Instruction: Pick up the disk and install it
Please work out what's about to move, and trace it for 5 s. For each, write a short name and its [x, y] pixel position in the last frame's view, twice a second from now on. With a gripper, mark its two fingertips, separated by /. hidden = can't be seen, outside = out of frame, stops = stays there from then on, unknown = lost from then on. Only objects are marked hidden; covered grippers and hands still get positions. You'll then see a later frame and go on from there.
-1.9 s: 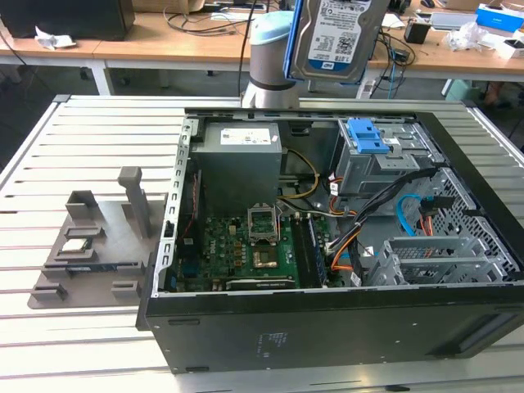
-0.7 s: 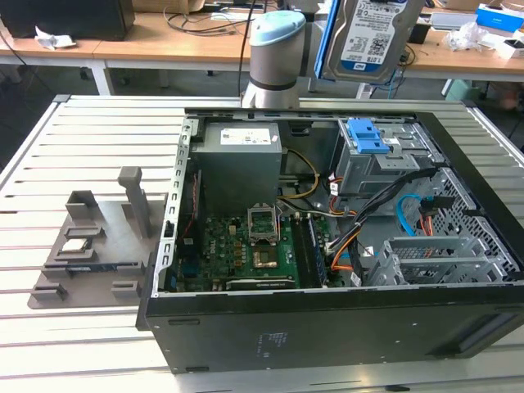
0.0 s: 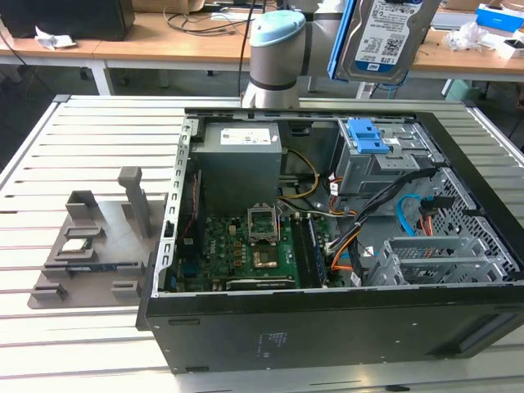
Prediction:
hard disk in blue caddy: [389, 15] [389, 15] [391, 16] [394, 18] [397, 20] [399, 22] [401, 24] [403, 26] [405, 28] [406, 30] [408, 32]
black robot gripper: [394, 3]/[390, 0] [394, 3]/[390, 0] [395, 4]/[391, 1] [400, 6]/[395, 1] [402, 8]/[397, 2] [404, 11]/[400, 4] [407, 13]/[402, 6] [409, 15]/[404, 8] [411, 17]/[406, 10] [413, 19]/[408, 11] [415, 21]/[409, 14]

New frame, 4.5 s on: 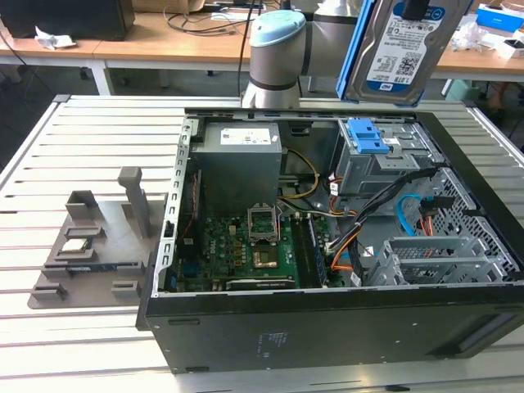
hard disk in blue caddy: [406, 30] [408, 32] [410, 35] [412, 37] [414, 40] [417, 43] [419, 46] [422, 50] [426, 55] [430, 60] [437, 70]
black robot gripper: [413, 19]/[408, 11] [415, 21]/[409, 14] [417, 24]/[411, 16] [419, 26]/[414, 18] [422, 29]/[416, 21] [424, 33]/[418, 24] [427, 36]/[420, 27] [430, 40]/[423, 31] [435, 46]/[428, 36] [440, 51]/[432, 41] [449, 61]/[441, 51]

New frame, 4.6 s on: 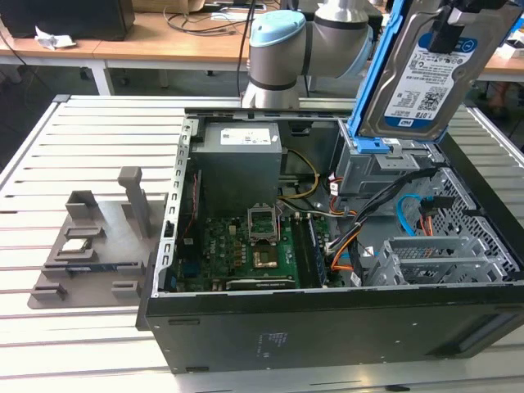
hard disk in blue caddy: [431, 61] [439, 72] [447, 82] [455, 92] [463, 102] [473, 115] [483, 128] [493, 141] [494, 152] [496, 164] [498, 175]
black robot gripper: [440, 52]/[433, 43] [451, 63]/[443, 53] [461, 74]/[452, 63] [471, 85]/[462, 73] [481, 96]/[472, 84] [493, 109]/[482, 96] [504, 123]/[493, 109] [516, 136]/[504, 121] [517, 150]/[504, 135] [517, 164]/[505, 148] [518, 177]/[506, 162]

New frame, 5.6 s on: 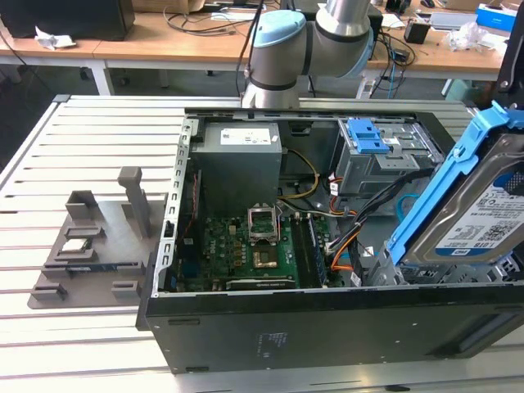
hard disk in blue caddy: [499, 189] [499, 191] [498, 194] [495, 198] [489, 204] [483, 211] [478, 209] [474, 199] [479, 191] [482, 187] [482, 188]
black robot gripper: [519, 194]/[507, 178] [518, 196]/[506, 180] [517, 198]/[505, 182] [514, 202]/[502, 186] [507, 208]/[496, 193] [500, 215]/[490, 201] [495, 214]/[485, 200] [490, 203]/[481, 189] [495, 194]/[485, 181] [497, 190]/[488, 176] [498, 190]/[488, 177]

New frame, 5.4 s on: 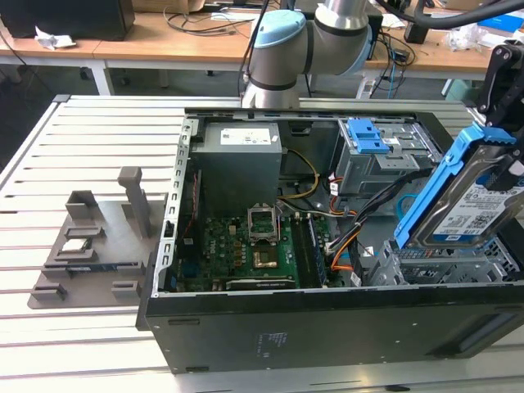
hard disk in blue caddy: [482, 188] [479, 193] [474, 199] [468, 207] [463, 214] [459, 220] [455, 225] [438, 251] [427, 266] stops
black robot gripper: [498, 190]/[488, 177] [494, 196]/[484, 182] [489, 202]/[480, 189] [483, 209]/[474, 197] [477, 217]/[469, 204] [472, 222]/[464, 210] [468, 228]/[460, 216] [464, 223]/[456, 209] [463, 220]/[453, 205] [463, 218]/[453, 204] [465, 216]/[455, 202]

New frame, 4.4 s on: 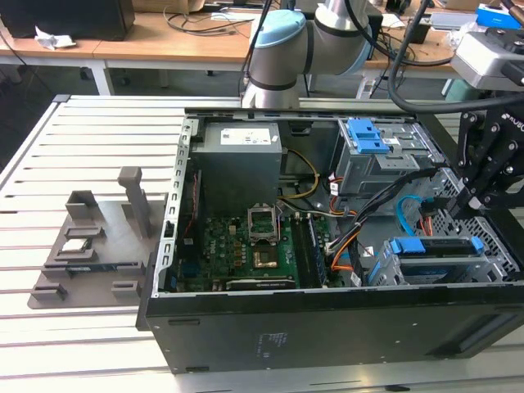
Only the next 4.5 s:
black robot gripper: [463, 219]/[452, 204] [465, 216]/[455, 202] [464, 212]/[454, 199] [461, 207]/[451, 194] [448, 207]/[439, 193] [442, 206]/[434, 194] [442, 207]/[434, 194] [443, 208]/[435, 195] stops

